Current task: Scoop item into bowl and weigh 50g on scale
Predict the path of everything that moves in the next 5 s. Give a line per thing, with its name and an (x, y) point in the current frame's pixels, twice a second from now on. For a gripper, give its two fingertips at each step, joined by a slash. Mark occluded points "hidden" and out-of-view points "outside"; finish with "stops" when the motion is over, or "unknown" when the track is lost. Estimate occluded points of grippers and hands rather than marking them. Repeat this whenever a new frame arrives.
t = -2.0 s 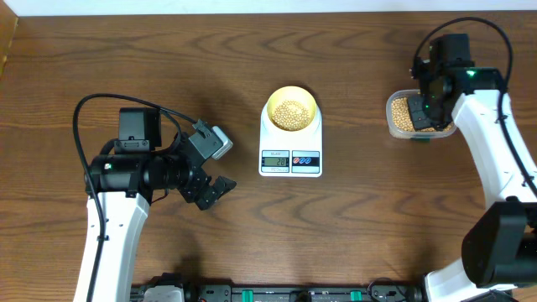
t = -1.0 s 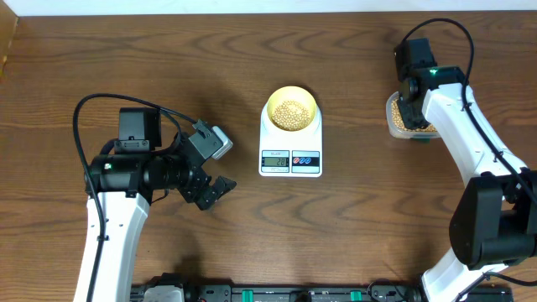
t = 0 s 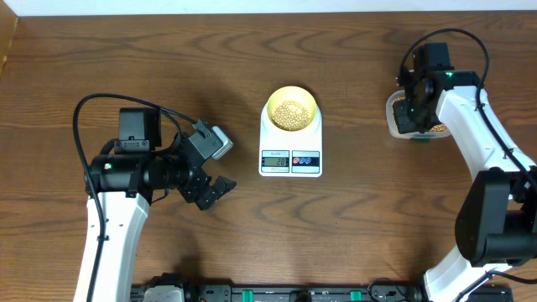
yellow plastic scoop: hidden (422, 111) (433, 116) (442, 115) (451, 115) (448, 107) (444, 99) (429, 90) (398, 75) (365, 70) (338, 80)
robot's right gripper: (409, 122)/(409, 122) (416, 122)/(416, 122) (433, 122)/(433, 122) (449, 122)/(449, 122) (456, 121)/(456, 121) (453, 117)/(453, 117) (452, 108)/(452, 108) (436, 99)/(436, 99) (403, 83)/(403, 83) (377, 77)/(377, 77) (329, 92)/(329, 92)

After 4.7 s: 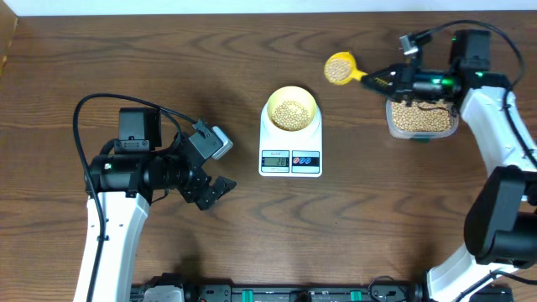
yellow plastic scoop: (352, 73) (328, 85) (306, 96) (307, 101) stops
robot's right gripper: (361, 81)/(361, 81) (322, 96)/(322, 96) (312, 103)/(312, 103) (310, 109)/(310, 109) (313, 109)/(313, 109) (313, 109)/(313, 109) (313, 109)/(313, 109) (308, 113)/(308, 113) (308, 115)/(308, 115) (308, 114)/(308, 114) (311, 112)/(311, 112)

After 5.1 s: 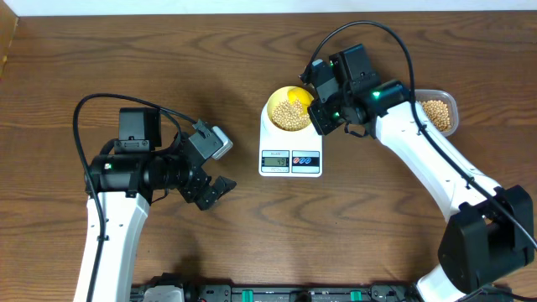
yellow plastic scoop: (306, 103) (307, 102) (307, 102) (318, 94) (399, 93) (436, 95) (436, 85) (390, 88) (336, 95) (303, 101) (303, 104)
robot's right gripper: (311, 112)/(311, 112) (312, 111)/(312, 111) (311, 111)/(311, 111) (326, 101)/(326, 101) (406, 101)/(406, 101) (447, 110)/(447, 110) (452, 102)/(452, 102) (345, 87)/(345, 87) (312, 105)/(312, 105) (312, 108)/(312, 108) (311, 110)/(311, 110)

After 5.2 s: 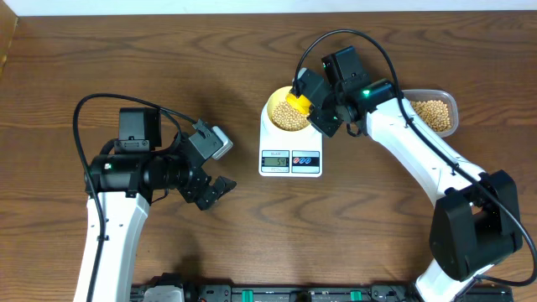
yellow plastic scoop: (305, 107) (293, 115) (296, 111) (304, 106) (302, 106) (296, 109) (289, 114) (292, 113) (298, 110) (304, 108) (305, 106)
robot's right gripper: (313, 112)/(313, 112) (300, 121)/(300, 121) (303, 117)/(303, 117) (314, 111)/(314, 111) (308, 114)/(308, 114) (312, 107)/(312, 107) (295, 123)/(295, 123) (300, 119)/(300, 119) (307, 113)/(307, 113) (311, 114)/(311, 114) (316, 112)/(316, 112)

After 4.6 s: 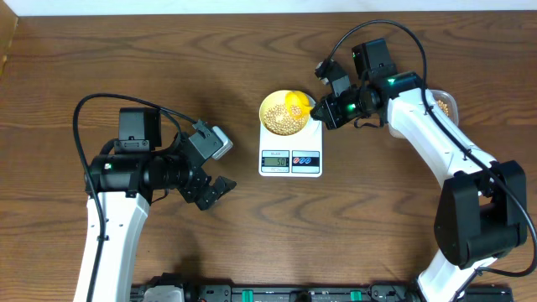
yellow plastic scoop: (305, 107) (305, 106) (305, 105) (334, 94) (378, 102) (421, 118) (466, 132) (466, 116) (441, 107) (416, 92) (377, 68)
robot's right gripper: (312, 113)/(312, 113) (318, 111)/(318, 111) (313, 111)/(313, 111) (344, 101)/(344, 101) (387, 110)/(387, 110) (433, 126)/(433, 126) (476, 141)/(476, 141) (474, 124)/(474, 124) (441, 118)/(441, 118) (435, 112)/(435, 112) (368, 68)/(368, 68)

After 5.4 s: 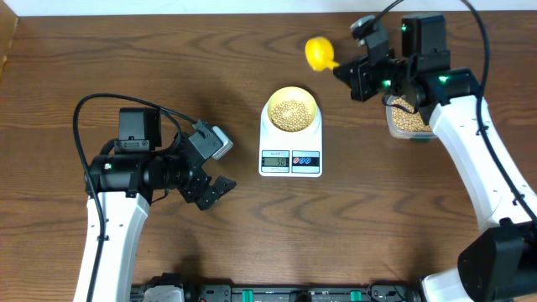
yellow plastic scoop: (329, 61) (380, 88) (382, 122) (385, 157) (387, 191) (385, 200) stops
robot's right gripper: (336, 71)/(336, 71) (384, 97)/(384, 97) (398, 155)/(398, 155) (391, 191)/(391, 191) (380, 189)/(388, 196) (386, 188)/(407, 216) (390, 192)/(411, 222) (394, 175)/(423, 192) (390, 172)/(428, 176) (385, 173)/(423, 173) (398, 167)/(441, 166)

